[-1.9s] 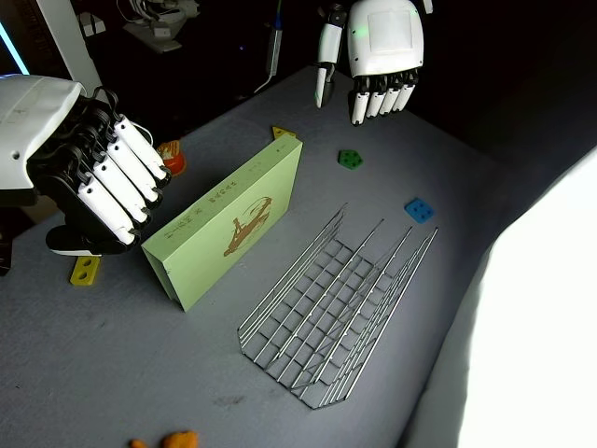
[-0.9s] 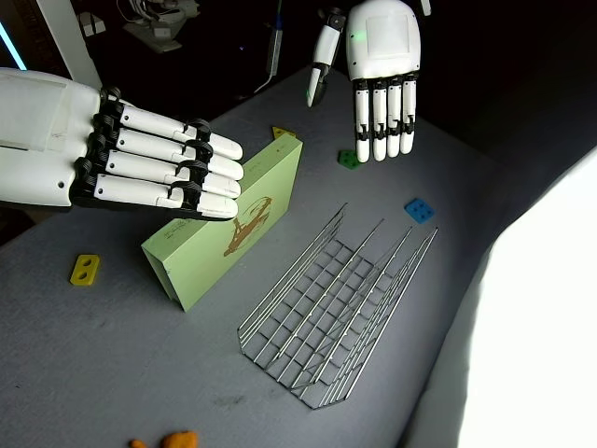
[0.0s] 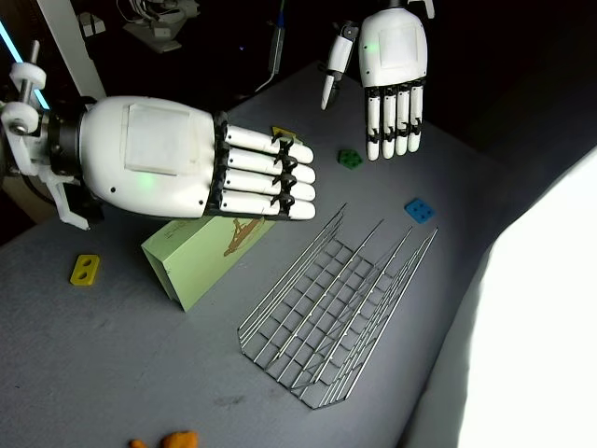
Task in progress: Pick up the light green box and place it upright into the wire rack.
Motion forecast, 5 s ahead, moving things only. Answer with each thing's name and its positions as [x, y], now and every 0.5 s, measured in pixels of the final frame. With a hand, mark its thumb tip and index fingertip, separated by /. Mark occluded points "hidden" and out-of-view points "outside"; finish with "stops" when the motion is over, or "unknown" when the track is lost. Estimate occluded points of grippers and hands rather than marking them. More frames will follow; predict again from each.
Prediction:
light green box: [227, 222] [227, 222] [227, 222] [227, 222] [225, 221] [221, 218] [217, 216] [227, 193] [241, 209] [264, 216] [293, 212]
left robot hand: [205, 177]/[311, 156] [196, 126]/[295, 90] [201, 173]/[316, 147] [201, 192]/[305, 194] [206, 194]/[297, 199] [208, 195]/[279, 199] [209, 196]/[261, 198] [222, 174]/[268, 172] [237, 185]/[287, 178] [260, 191]/[311, 182] [288, 191]/[338, 181]

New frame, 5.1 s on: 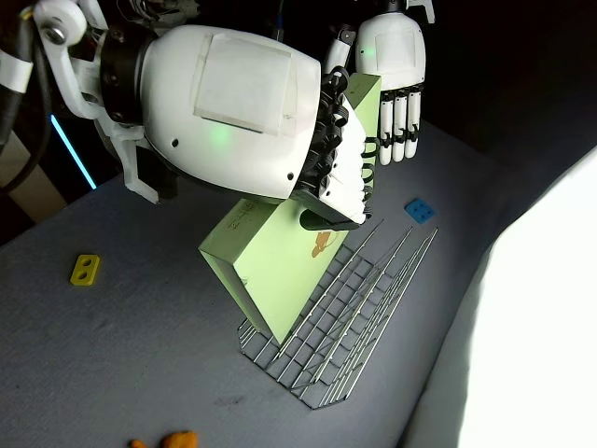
light green box: [298, 212] [301, 220] [310, 224] [314, 225] [308, 234] [300, 245] [296, 255] [291, 266] [295, 266] [301, 264] [306, 263]
left robot hand: [294, 191]/[343, 181] [296, 202]/[344, 193] [304, 205]/[353, 199] [306, 208]/[355, 205] [300, 217]/[348, 213] [291, 229]/[339, 225] [285, 240]/[334, 238] [279, 252]/[329, 251] [283, 252]/[333, 253] [290, 249]/[338, 251] [291, 247]/[346, 250]

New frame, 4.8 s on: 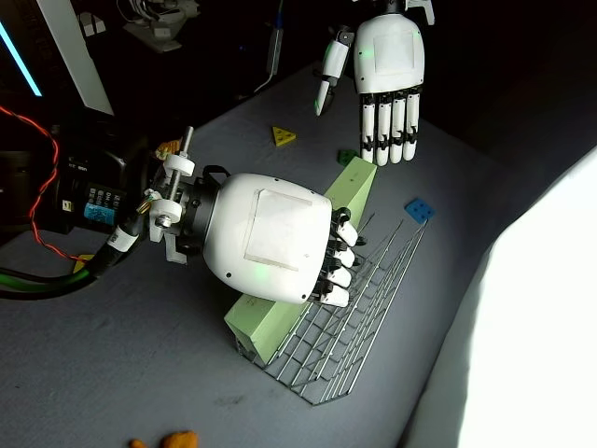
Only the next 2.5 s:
left robot hand: [294, 247]/[341, 250] [286, 246]/[353, 249] [279, 243]/[365, 248] [266, 229]/[369, 236] [140, 261]/[284, 291] [169, 172]/[169, 256]
right robot hand: [318, 114]/[368, 166] [318, 114]/[368, 166] [318, 114]/[368, 166] [317, 114]/[368, 166] [318, 115]/[368, 166] [318, 113]/[359, 134]

